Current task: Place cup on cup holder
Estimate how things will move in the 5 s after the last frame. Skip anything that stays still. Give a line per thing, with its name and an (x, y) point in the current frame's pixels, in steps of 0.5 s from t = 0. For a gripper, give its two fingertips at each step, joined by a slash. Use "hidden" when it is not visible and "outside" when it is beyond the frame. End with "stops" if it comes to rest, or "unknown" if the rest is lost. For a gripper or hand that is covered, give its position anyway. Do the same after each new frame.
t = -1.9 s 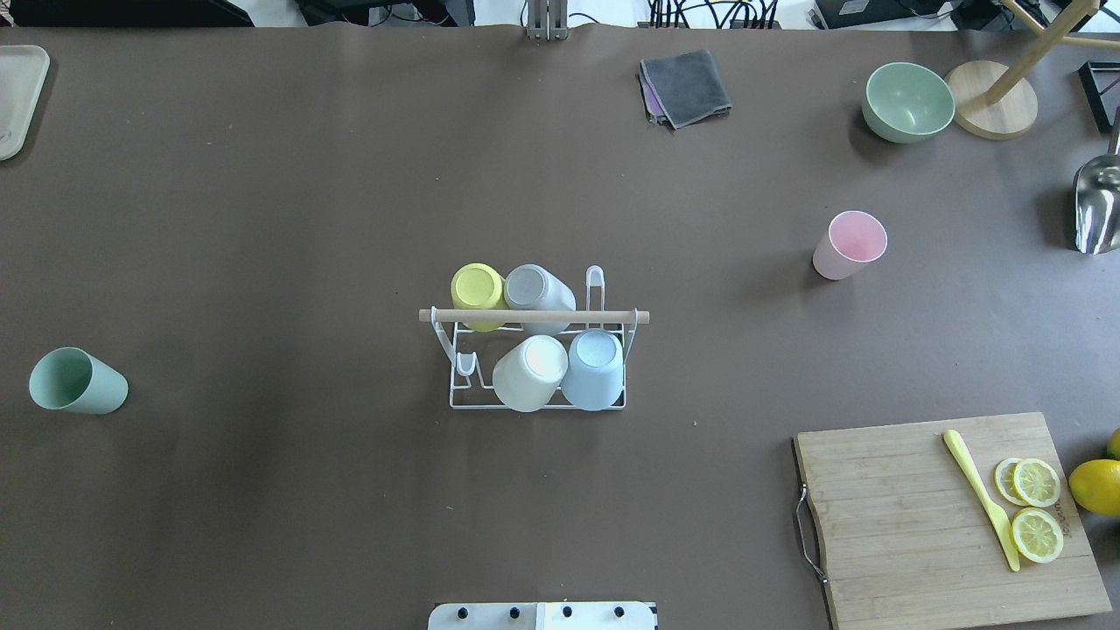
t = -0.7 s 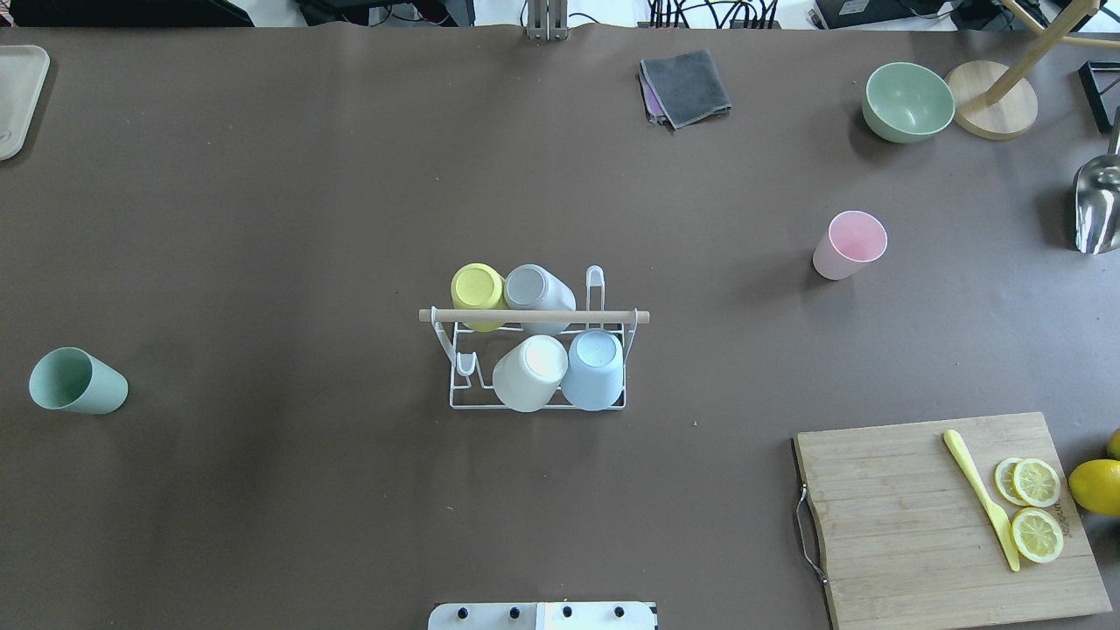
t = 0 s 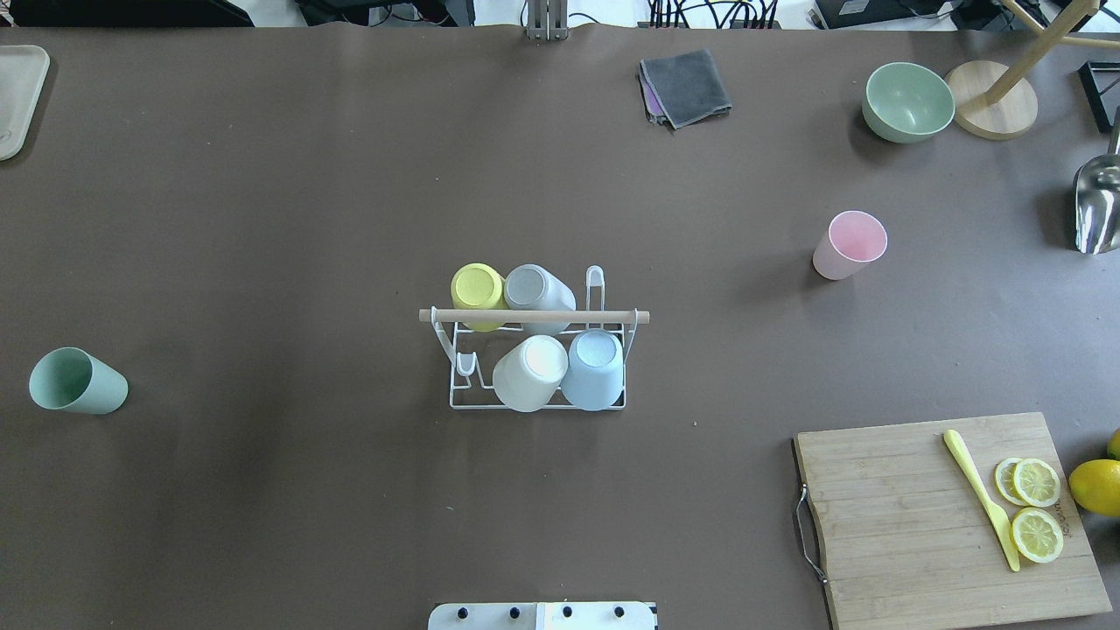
robot's left gripper: outside outside outside outside outside outside outside outside outside/(20, 294) outside/(39, 304) (28, 278)/(82, 307)
robot's right gripper: outside outside outside outside outside (1065, 211)/outside (974, 178)/(1032, 159) (905, 147)/(961, 129) (849, 126)/(903, 110) (810, 132)/(866, 117) (816, 163)/(871, 144)

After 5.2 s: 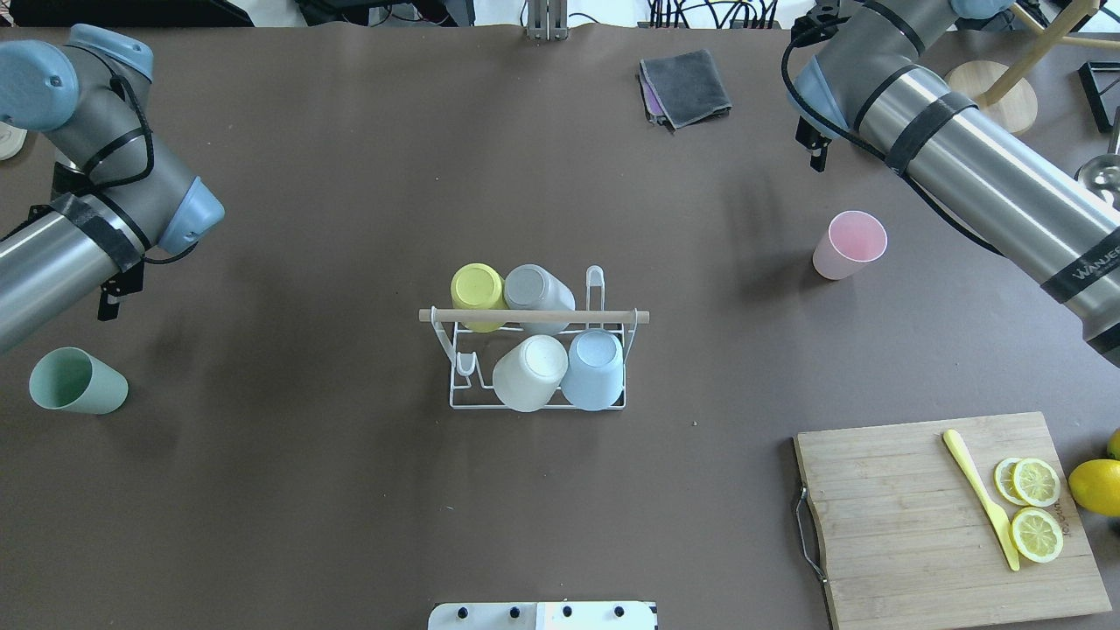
mint green cup: (77, 382) (77, 382) (77, 382) (77, 382) (77, 382) hidden hidden hidden (77, 382) (77, 382) (72, 355)
robot's left gripper: (48, 291)/(102, 319) (71, 327)/(125, 357) (63, 329)/(110, 368) (71, 340)/(119, 377) (68, 351)/(115, 389) (57, 360)/(102, 400) (52, 362)/(97, 403) (50, 363)/(91, 402) (45, 369)/(84, 408) (46, 375)/(79, 408) (47, 346)/(76, 379)
robot's right gripper: (818, 170)/(872, 150) (799, 189)/(853, 169) (803, 200)/(856, 179) (812, 213)/(863, 191) (802, 222)/(852, 200) (798, 239)/(849, 217) (801, 250)/(850, 227) (807, 253)/(856, 230) (810, 257)/(859, 234) stops

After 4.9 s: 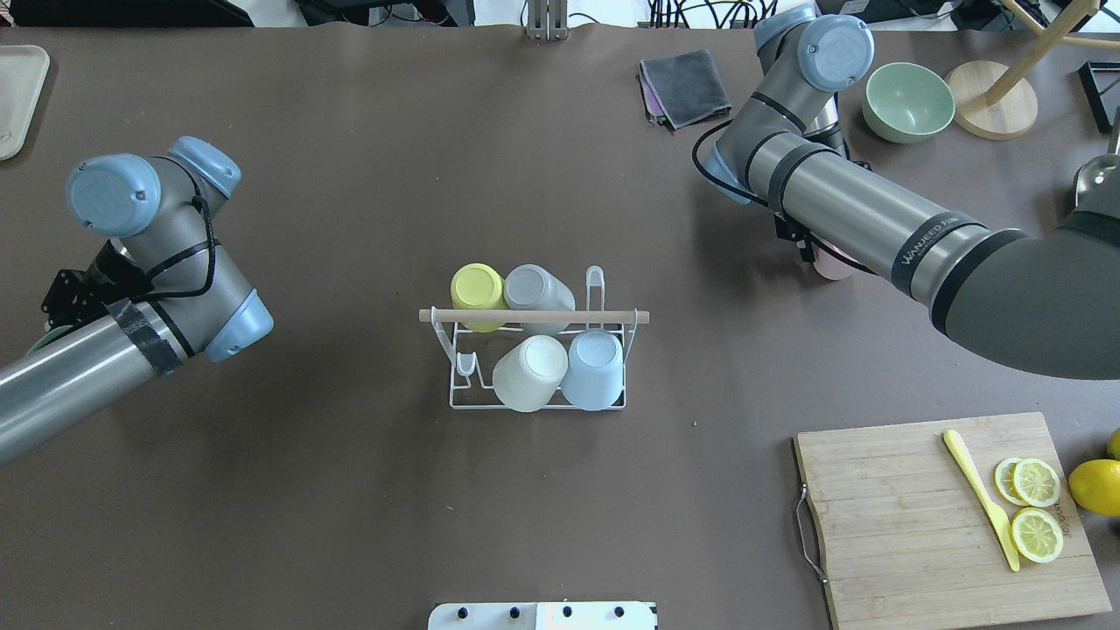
mint green cup: (72, 355) hidden hidden (201, 284) (232, 272) (264, 261) (300, 257) (349, 278) (407, 304) (438, 333) (455, 373)
pink cup: (851, 245) (851, 245) (851, 245) (850, 240) (850, 220) (849, 200) (850, 176) (854, 140) (852, 118) (812, 114) (749, 124)
robot's left gripper: (45, 353)/(74, 386) (65, 326)/(96, 361) (117, 311)/(155, 341) (181, 279)/(220, 305) (234, 256)/(270, 280) (270, 245)/(304, 274) (291, 251)/(328, 282) (330, 261)/(373, 292) (393, 287)/(440, 323) (428, 319)/(475, 359) (442, 358)/(487, 395)
robot's right gripper: (811, 262)/(861, 238) (814, 263)/(864, 239) (815, 264)/(863, 239) (812, 265)/(860, 241) (816, 265)/(852, 247) (814, 251)/(850, 234) (826, 181)/(865, 164) (831, 144)/(867, 125) (815, 131)/(852, 110) (778, 103)/(819, 84) (698, 114)/(737, 97)

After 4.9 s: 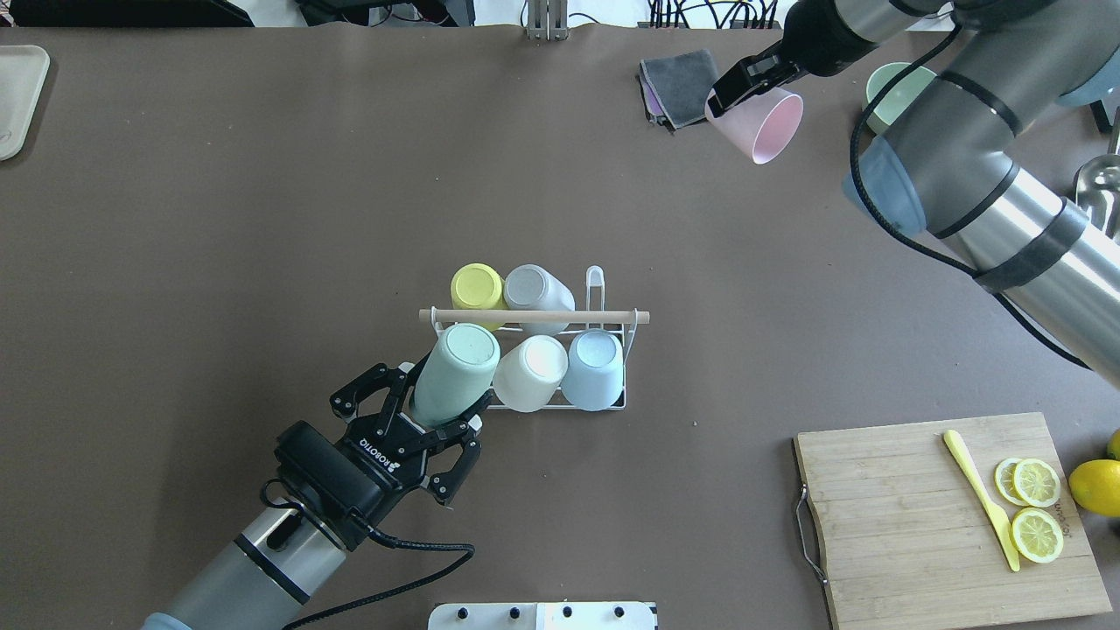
mint green cup: (455, 374) (454, 365) (452, 355) (453, 349) (456, 346) (458, 342) (462, 340) (473, 357) (469, 363) stops
pink cup: (756, 121) (712, 142) (668, 163) (622, 182) (596, 202) (595, 220) (593, 227) (585, 226) (583, 234) (585, 248) (590, 258)
robot's left gripper: (441, 356)/(487, 393) (443, 355)/(488, 391) (436, 337)/(482, 371) (440, 335)/(486, 367) (440, 331)/(486, 361) (447, 331)/(492, 359) (447, 327)/(492, 355) (430, 325)/(494, 365) (427, 323)/(491, 360) (377, 310)/(443, 354) (332, 251)/(393, 300)
robot's right gripper: (712, 108)/(752, 91) (650, 123)/(685, 105) (638, 146)/(665, 121) (602, 177)/(626, 149) (575, 183)/(598, 154) (581, 219)/(597, 187) (579, 221)/(595, 189) (570, 219)/(587, 189) (569, 227)/(585, 196) (571, 242)/(585, 210) (573, 258)/(586, 225)

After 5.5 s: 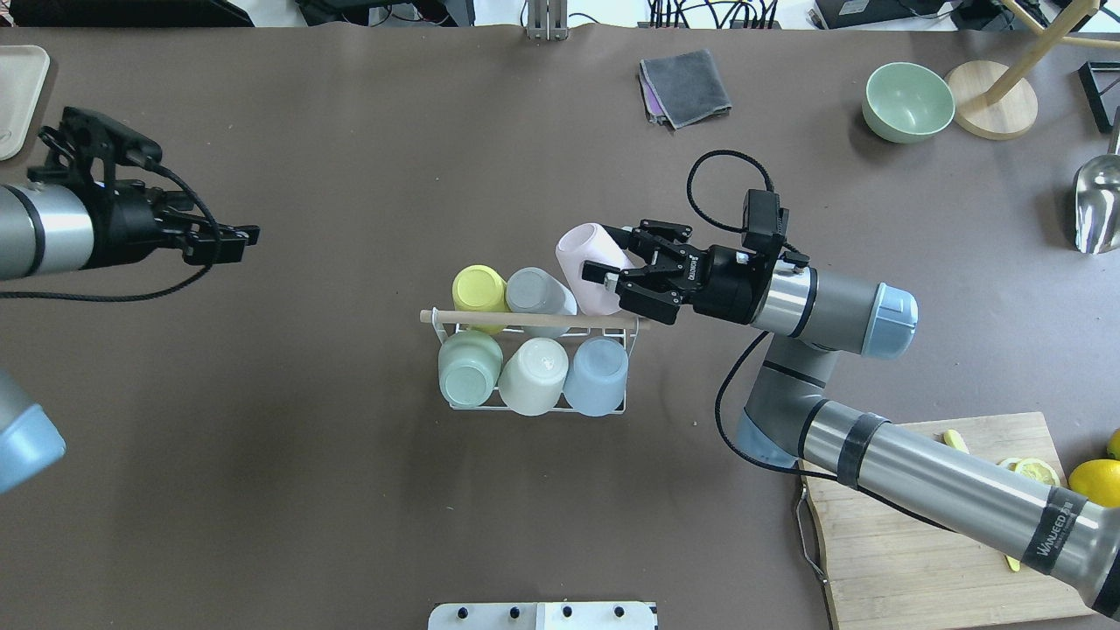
pink cup: (595, 268) (598, 271) (599, 289) stops
robot's left gripper: (194, 200)/(253, 233) outside/(43, 197) outside outside outside outside outside outside outside outside outside
robot's right gripper: (580, 265)/(593, 232) (585, 266)/(597, 234) (586, 264)/(599, 231) (596, 256)/(615, 212) (622, 173)/(646, 132) (641, 71)/(683, 42) (684, 85)/(740, 69) (798, 151)/(862, 141) (934, 227)/(1009, 213) (1100, 269)/outside outside

